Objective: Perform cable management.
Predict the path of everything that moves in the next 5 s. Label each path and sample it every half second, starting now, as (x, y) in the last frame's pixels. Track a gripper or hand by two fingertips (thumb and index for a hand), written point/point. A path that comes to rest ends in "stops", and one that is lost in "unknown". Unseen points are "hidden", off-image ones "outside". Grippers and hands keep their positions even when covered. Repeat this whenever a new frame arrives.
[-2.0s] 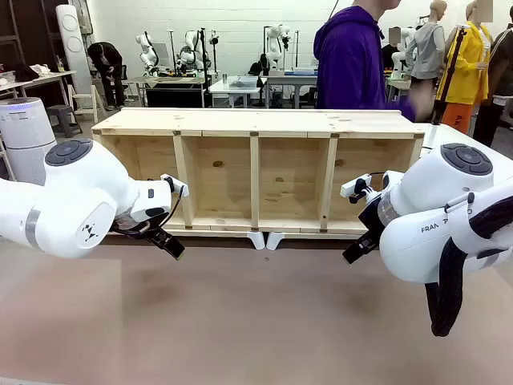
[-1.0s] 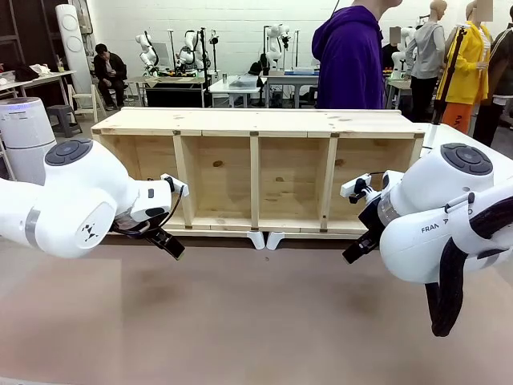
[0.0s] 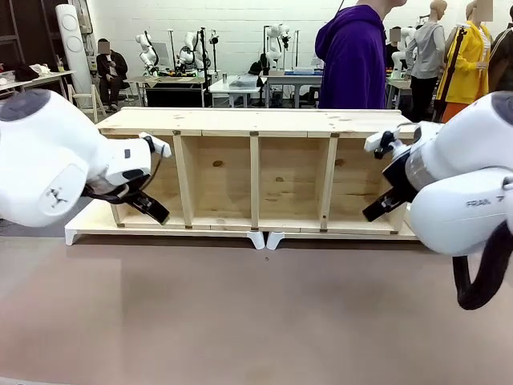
black power cable with plug: hidden hidden (450, 178) (437, 171) (429, 169) (423, 168) (315, 143) hidden hidden hidden hidden
hand on the left: outside outside outside outside outside outside (161, 78)/(152, 81) (177, 97)/(169, 101) outside outside outside
robot's left gripper: (166, 220)/(139, 203) (130, 187)/(99, 170) (82, 159)/(43, 142) (76, 159)/(37, 142) stops
robot's right gripper: (396, 199)/(367, 216) (440, 157)/(402, 176) (487, 141)/(439, 160) (494, 142)/(444, 161) stops

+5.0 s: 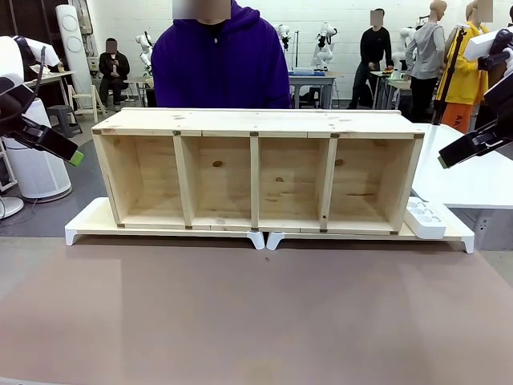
black power cable with plug: hidden hidden hidden (220, 250) (220, 262) (217, 275) (211, 282) (208, 284) stops
robot's right gripper: (494, 142)/(444, 161) (494, 142)/(444, 161) (494, 142)/(444, 161) (494, 142)/(444, 161) (494, 142)/(444, 161) (494, 142)/(444, 161) (494, 142)/(444, 161) (494, 142)/(444, 161) (494, 142)/(444, 161) (494, 142)/(444, 161) (416, 148)/(378, 170)

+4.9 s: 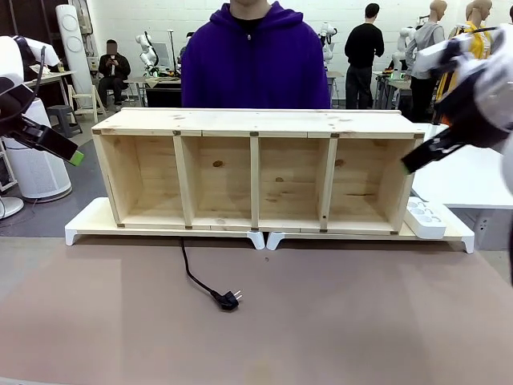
robot's right gripper: (439, 146)/(398, 168) (349, 172)/(316, 192) (291, 200)/(259, 215) (256, 224)/(221, 236) (247, 229)/(213, 241) (248, 229)/(213, 240) (242, 252)/(209, 264) (233, 284)/(202, 296) (231, 291)/(201, 306) (225, 292)/(208, 303) (218, 297)/(217, 297)

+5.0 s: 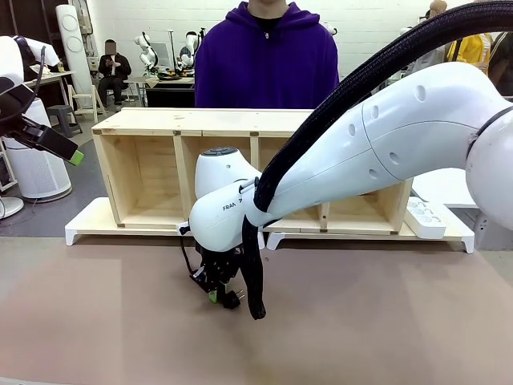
black power cable with plug: (204, 284) (204, 283) (204, 283) (204, 283) (206, 291) (232, 302) (257, 312) (261, 311) (264, 306) (279, 279) (306, 251)
robot's right gripper: (218, 297)/(217, 297) (219, 296)/(216, 298) (220, 296)/(215, 298) (220, 296)/(215, 299) (221, 314)/(217, 318) (248, 335)/(244, 340) (283, 344)/(278, 348) (281, 338)/(276, 342) (282, 338)/(276, 342) (292, 319)/(286, 322) (336, 255)/(330, 255)

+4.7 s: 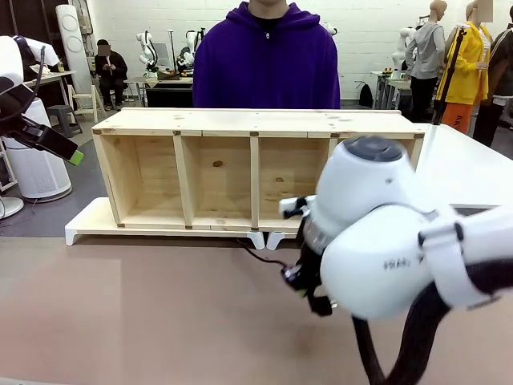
black power cable with plug: (285, 268) (320, 240) (353, 219) (373, 221) (373, 221) (378, 220) (387, 212) (378, 200) (372, 195) (369, 199) (368, 198)
robot's right gripper: (310, 288)/(304, 290) (355, 239)/(349, 239) (421, 215)/(414, 215) (460, 217)/(453, 216) (459, 217)/(452, 217) (471, 216)/(464, 216) (490, 200)/(484, 200) (472, 172)/(466, 173) (456, 160)/(451, 160) (450, 160)/(445, 160) (450, 158)/(445, 158)

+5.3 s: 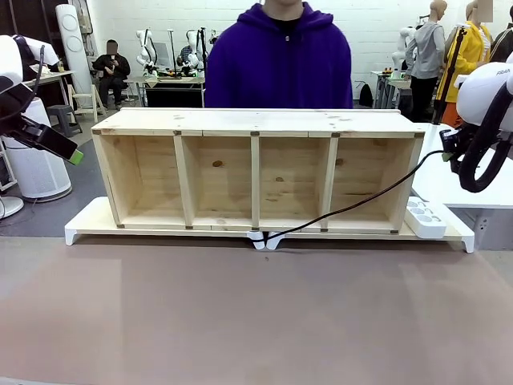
black power cable with plug: (369, 199) (368, 201) (368, 201) (368, 201) (368, 201) (368, 205) (367, 208) (367, 209) (368, 212) (368, 215) (369, 219)
hand on the right: outside outside (437, 148)/(429, 161) (437, 148)/(430, 163) (440, 150)/(432, 158) (439, 150)/(431, 158) (433, 154)/(428, 163) (433, 163)/(435, 173) (438, 169)/(442, 179) (446, 173)/(447, 183) (454, 178)/(453, 187)
robot's right gripper: (451, 159)/(446, 159) (450, 159)/(445, 159) (450, 159)/(445, 159) (450, 159)/(445, 159) (450, 159)/(445, 159) (454, 159)/(441, 159) (465, 160)/(434, 160) stops

